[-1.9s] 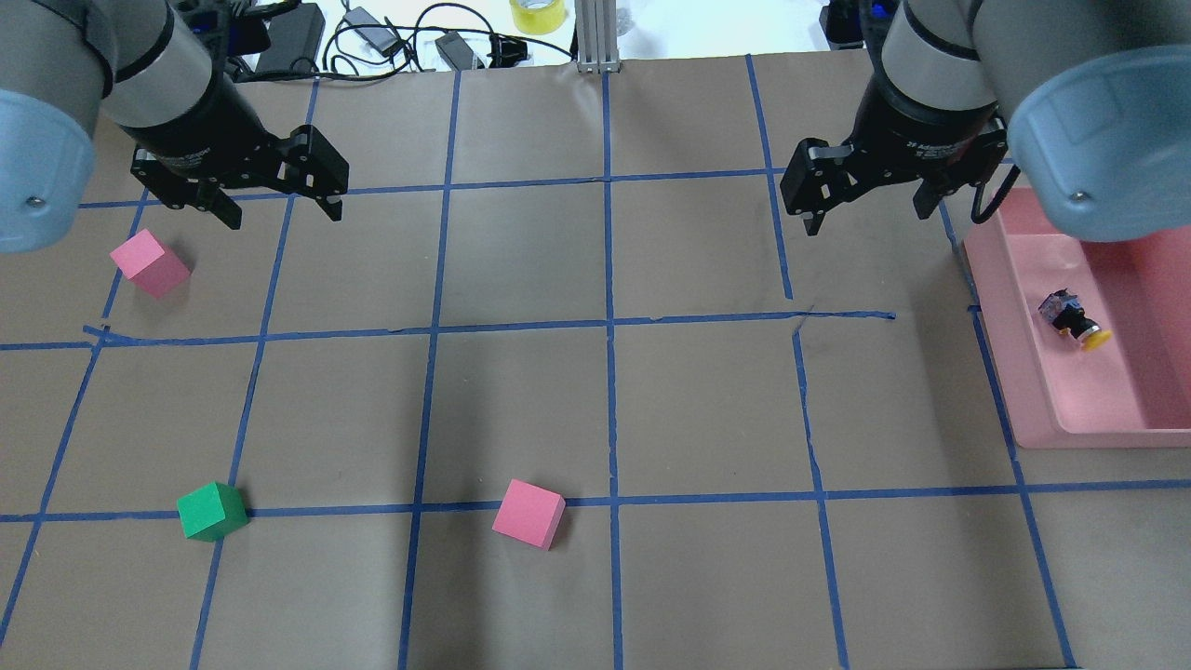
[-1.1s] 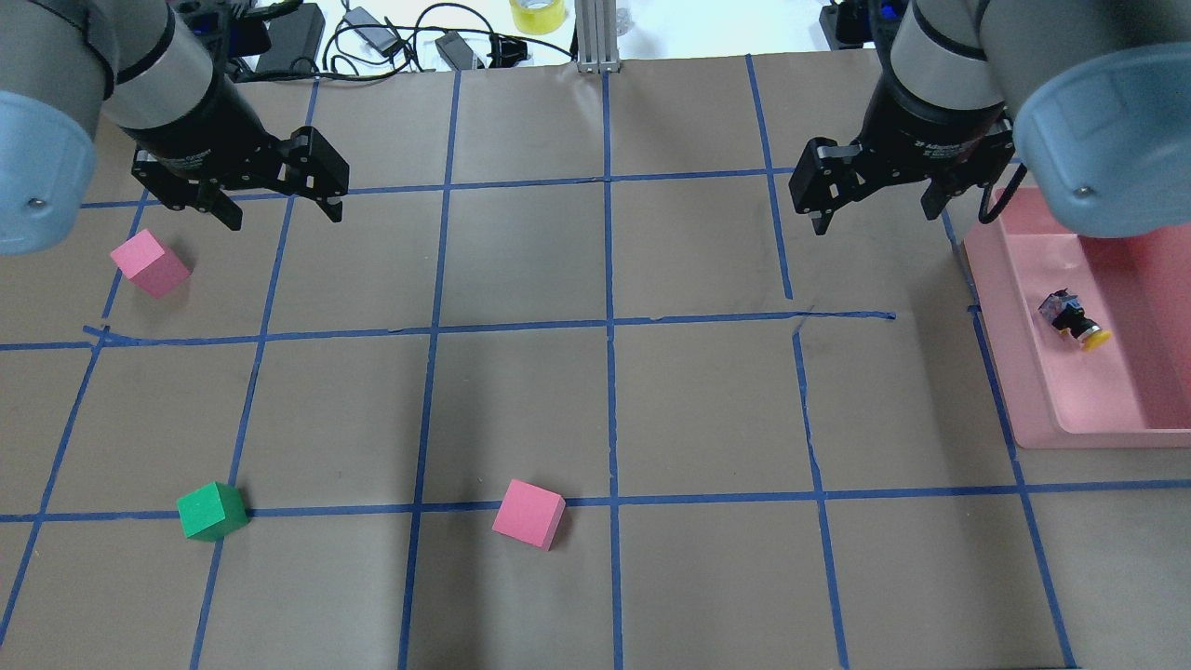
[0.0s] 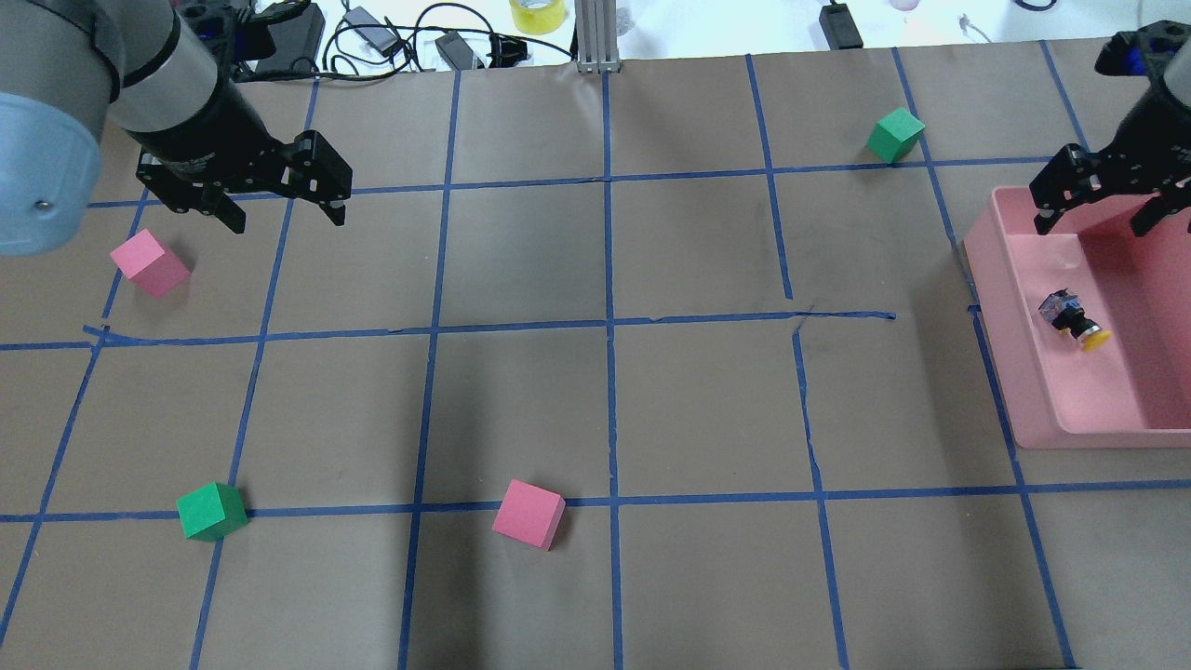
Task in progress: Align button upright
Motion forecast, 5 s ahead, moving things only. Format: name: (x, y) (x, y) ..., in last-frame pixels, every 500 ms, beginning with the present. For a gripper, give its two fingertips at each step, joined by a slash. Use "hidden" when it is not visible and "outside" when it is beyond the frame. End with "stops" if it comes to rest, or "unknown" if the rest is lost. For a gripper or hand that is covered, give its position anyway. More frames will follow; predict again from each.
yellow-capped push button: (1074, 318) (1074, 318) (1074, 318) (1074, 318) (1074, 318) (1074, 318) (1074, 318) (1075, 319) (1083, 316) (1103, 301) (1119, 251)
robot's right gripper: (1042, 229)/(1131, 231) (1065, 275)/(1142, 277) (1052, 300)/(1122, 303) (1042, 313)/(1109, 317) (1035, 321)/(1101, 325) (1034, 319)/(1100, 320) (1039, 319)/(1102, 313) (1038, 321)/(1098, 313) (1049, 323)/(1078, 319) (1071, 305)/(1095, 301) (1091, 246)/(1118, 242)

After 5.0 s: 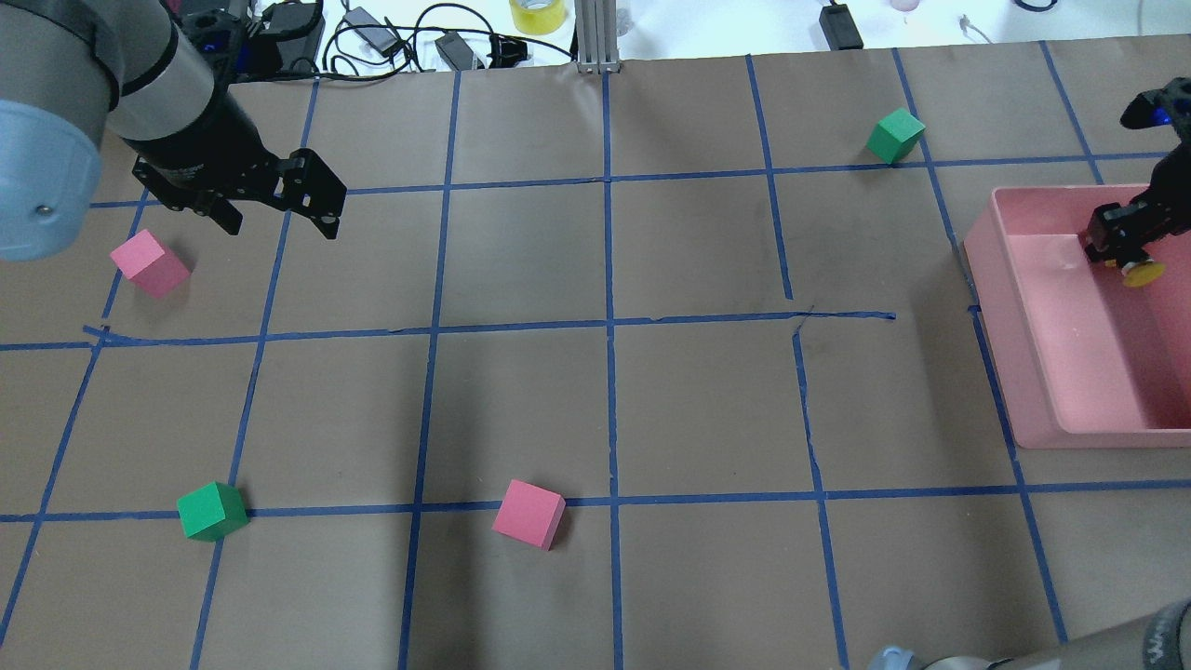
yellow-capped push button: (1126, 255) (1025, 193) (822, 209) (643, 265) (585, 313) (584, 345) stops
robot's left gripper: (241, 227)/(331, 231) (243, 230)/(333, 233) (244, 230)/(333, 233) (244, 230)/(333, 233) (244, 230)/(333, 233) (244, 230)/(333, 233) (244, 230)/(333, 233) (246, 230)/(335, 233) (246, 234)/(336, 236) (243, 214)/(332, 216) (298, 236)/(379, 236)
robot's right gripper: (1092, 252)/(1118, 248) (998, 190)/(1026, 185) (768, 205)/(796, 201) (607, 257)/(633, 256) (561, 307)/(585, 306) (571, 339)/(595, 338) (574, 349)/(599, 347) (565, 339)/(606, 334) (619, 279)/(692, 272) (747, 203)/(840, 196) (799, 160)/(903, 150)

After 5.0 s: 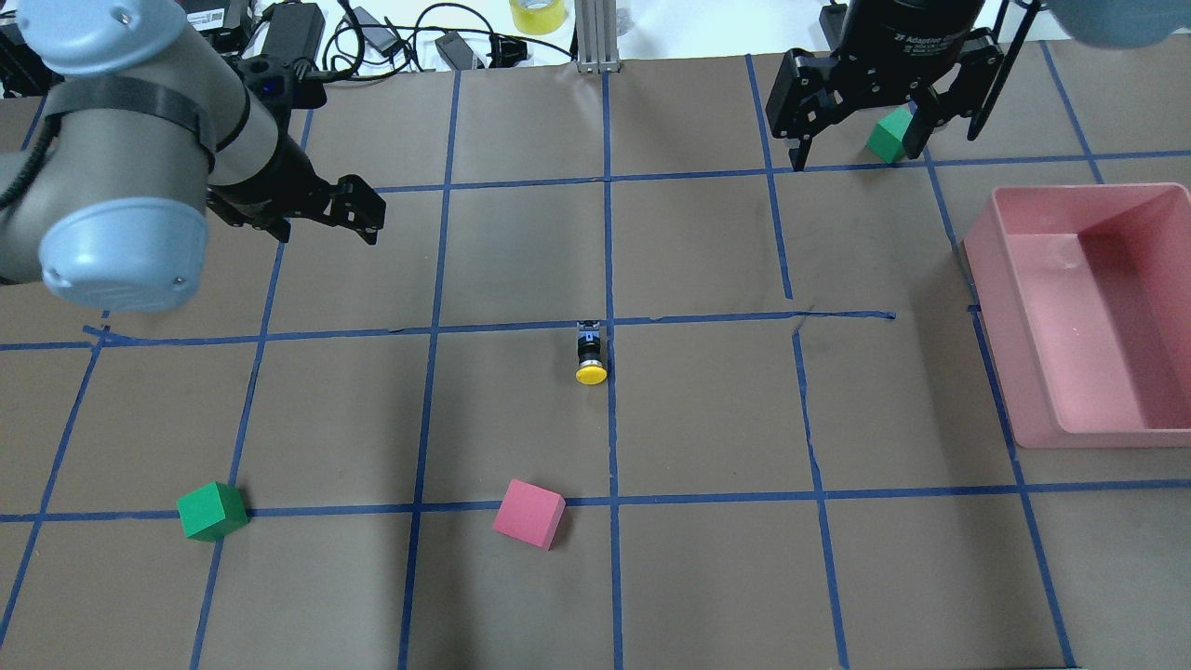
yellow-capped push button: (590, 352) (590, 352) (590, 352) (590, 352) (590, 352) (590, 353) (591, 355) (599, 352) (610, 346) (621, 341) (625, 341)
robot's left gripper: (291, 235)/(372, 236) (411, 248)/(486, 241) (484, 296)/(555, 286) (531, 346)/(595, 338) (552, 358)/(611, 348) (558, 357)/(615, 347) (568, 356)/(606, 349) (580, 356)/(601, 351) (586, 342)/(607, 333) (614, 350)/(629, 333) (627, 355)/(637, 334)
robot's right gripper: (798, 162)/(902, 152) (801, 137)/(906, 126) stops

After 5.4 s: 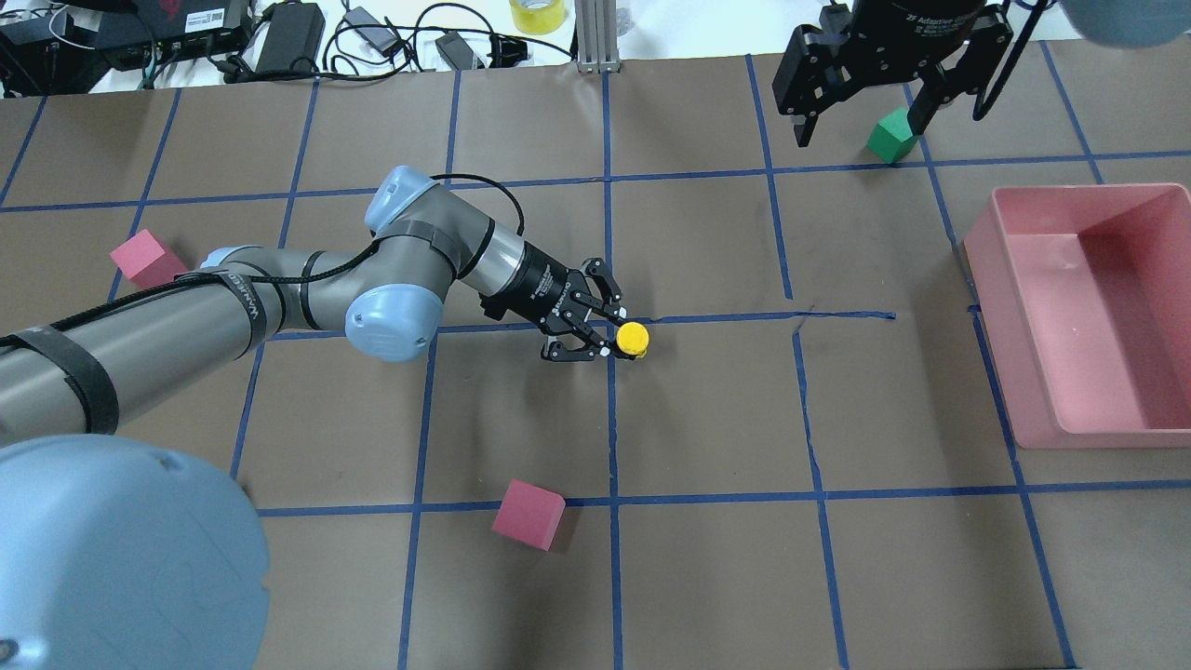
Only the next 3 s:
robot's left gripper: (627, 355)/(636, 335) (612, 358)/(620, 338) (584, 340)/(603, 284) (499, 307)/(540, 253) (340, 230)/(418, 209) (240, 193)/(332, 180) (233, 170)/(329, 159)

